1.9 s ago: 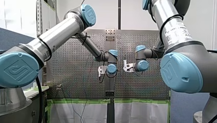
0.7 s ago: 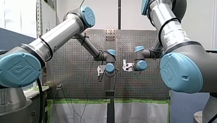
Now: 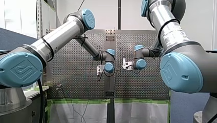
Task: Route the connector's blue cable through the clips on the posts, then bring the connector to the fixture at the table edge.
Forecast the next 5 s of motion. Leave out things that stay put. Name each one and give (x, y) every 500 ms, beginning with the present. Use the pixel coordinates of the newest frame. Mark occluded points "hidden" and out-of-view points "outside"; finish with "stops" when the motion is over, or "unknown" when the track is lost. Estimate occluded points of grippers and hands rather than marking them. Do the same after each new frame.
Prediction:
blue cable with connector: (87, 88) (87, 88) (87, 88) (87, 88) (88, 88) (88, 87) (87, 87) (86, 86) (84, 84) stops
robot's left gripper: (111, 70) (112, 70) (111, 70) (111, 70) (110, 71) (111, 69) (110, 70) (109, 70) (110, 65) (111, 66) (107, 71)

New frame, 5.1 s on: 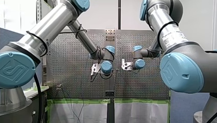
robot's left gripper: (108, 73) (111, 75) (112, 74) (112, 69) (111, 70) (112, 71) (115, 70) (114, 71) (115, 71) (114, 71) (115, 67)

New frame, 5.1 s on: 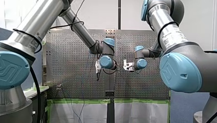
blue cable with connector: (83, 83) (84, 82) (85, 81) (87, 79) (89, 76) (91, 74) (93, 70) (94, 67) (95, 67) stops
robot's left gripper: (114, 66) (109, 65) (107, 62) (103, 58) (98, 57) (94, 64) (93, 59) (94, 61) (94, 60) (95, 58) (96, 60)
robot's right gripper: (130, 69) (131, 69) (133, 69) (138, 69) (142, 62) (144, 51) (151, 43) (157, 35) (159, 41) (158, 48) (161, 49)

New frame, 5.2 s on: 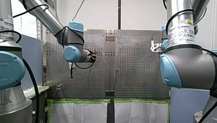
robot's right gripper: (162, 49) (162, 50) (161, 52) (162, 51) (163, 52) (162, 53) stops

